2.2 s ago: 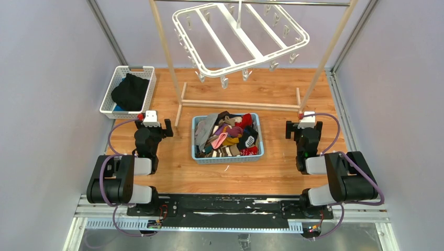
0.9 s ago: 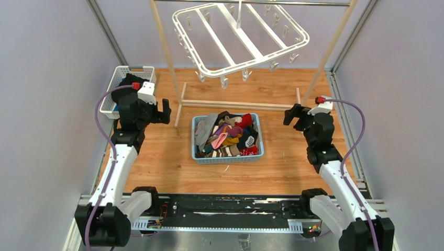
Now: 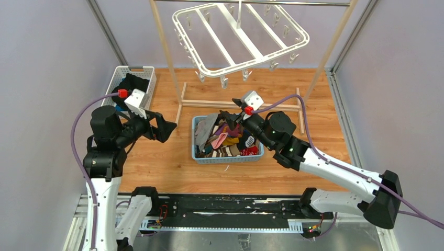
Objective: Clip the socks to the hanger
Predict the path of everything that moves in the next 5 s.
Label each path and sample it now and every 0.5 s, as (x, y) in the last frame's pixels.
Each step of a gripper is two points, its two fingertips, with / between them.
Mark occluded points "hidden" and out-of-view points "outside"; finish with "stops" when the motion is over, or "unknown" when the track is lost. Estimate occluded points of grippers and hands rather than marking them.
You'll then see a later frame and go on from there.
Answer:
robot's left gripper: (158, 114)/(177, 123) (164, 113)/(181, 124) (165, 113)/(181, 125) (165, 113)/(181, 125) (164, 112)/(180, 125) (164, 112)/(180, 126) (169, 100)/(180, 110) (177, 92)/(185, 101) (189, 85)/(197, 92) (194, 87)/(203, 93) (198, 85)/(205, 89)
robot's right gripper: (220, 109)/(231, 99) (214, 92)/(222, 84) (219, 86)/(226, 79) (218, 85)/(227, 77) (217, 82)/(225, 76) (219, 80)/(222, 78) (213, 86)/(215, 84) (204, 88)/(207, 85) (196, 94)/(199, 91) stops

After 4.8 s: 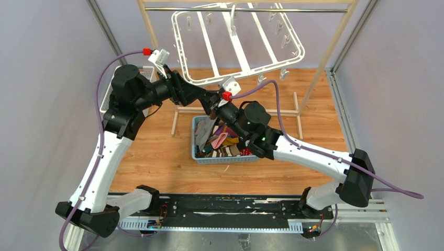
white clip hanger: (237, 43) (226, 39) (233, 41) stops
robot's left gripper: (197, 85)/(205, 89) (200, 86)/(203, 87) (199, 85)/(201, 86) (199, 86)/(201, 86) (198, 86)/(201, 87) (197, 87)/(200, 88) (197, 87)/(200, 87) (197, 87)/(200, 87) (192, 89)/(202, 91) (188, 93)/(197, 93) (190, 90)/(197, 89)
robot's right gripper: (195, 93)/(198, 91) (194, 93)/(197, 90) (195, 101)/(205, 94) (198, 100)/(207, 93) (198, 93)/(203, 88) (198, 94)/(201, 91) stops

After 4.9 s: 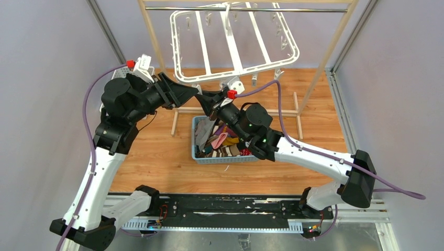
robot's right gripper: (195, 93)/(198, 91) (193, 94)/(196, 93) (191, 95)/(193, 93) (190, 96)/(193, 94) (188, 96)/(191, 94) (199, 110)/(209, 104) (232, 127)/(241, 122) (221, 143)/(231, 137) (217, 140)/(227, 137) (219, 135)/(226, 135) (222, 134)/(222, 134)

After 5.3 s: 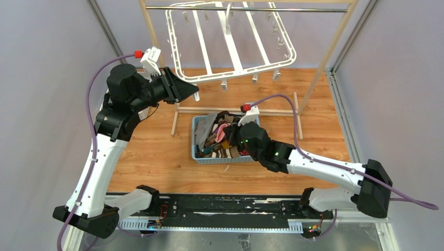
pink patterned sock: (222, 132) (229, 127) (236, 121) (247, 125) (252, 135) (239, 146) (229, 154) (228, 155) (229, 152) stops
teal Santa sock: (211, 149) (221, 151) (231, 155) (231, 156) (231, 156) (231, 156) (231, 156) (231, 156) hidden hidden (231, 156)
mustard yellow sock: (228, 144) (232, 148) (235, 152) (235, 152) (235, 152) hidden hidden hidden hidden hidden hidden
robot's right gripper: (224, 128)/(225, 128) (234, 113)/(234, 113) (249, 102)/(249, 102) (256, 92)/(257, 92) (251, 108)/(251, 107) (225, 130)/(226, 129) (209, 136)/(213, 132) (201, 142)/(213, 129) (195, 143)/(204, 131) (199, 143)/(205, 134) (204, 135)/(204, 135)

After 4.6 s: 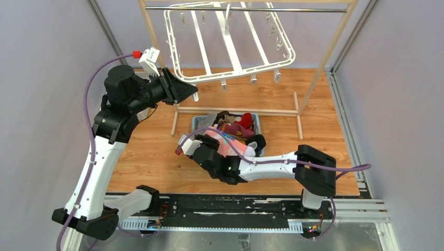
pink patterned sock: (230, 150) (230, 151) (227, 146) (221, 142) (217, 139) (216, 136) (213, 137) (211, 135) (209, 132) stops
robot's right gripper: (201, 141)/(205, 134) (206, 132)/(206, 132) (210, 117)/(210, 117) (204, 106)/(205, 106) (203, 102)/(204, 102) (204, 99)/(204, 98) (195, 105)/(196, 105) (197, 101)/(197, 101) (196, 100)/(196, 100) (191, 99)/(192, 99) (190, 101)/(190, 100)

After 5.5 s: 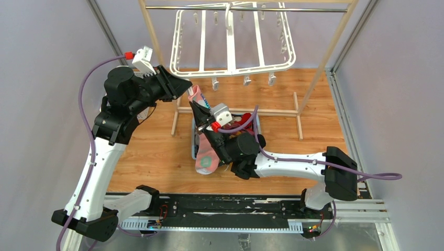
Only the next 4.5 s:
pink patterned sock: (206, 132) (203, 130) (199, 127) (199, 127) (199, 127) (199, 127) (201, 129) stops
robot's left gripper: (187, 82)/(191, 82) (187, 82)/(191, 82) (187, 82)/(191, 82) (186, 82)/(190, 82) (184, 83)/(191, 82) (179, 83)/(188, 82) (186, 95)/(194, 96) (190, 105)/(197, 107) stops
robot's right gripper: (190, 101)/(190, 101) (189, 98)/(190, 97) (188, 94)/(188, 94) (194, 92)/(195, 92) (191, 95)/(191, 95) (203, 98)/(213, 91) (234, 100)/(243, 95) (225, 96)/(234, 90) (232, 87)/(239, 83) (231, 86)/(238, 82)

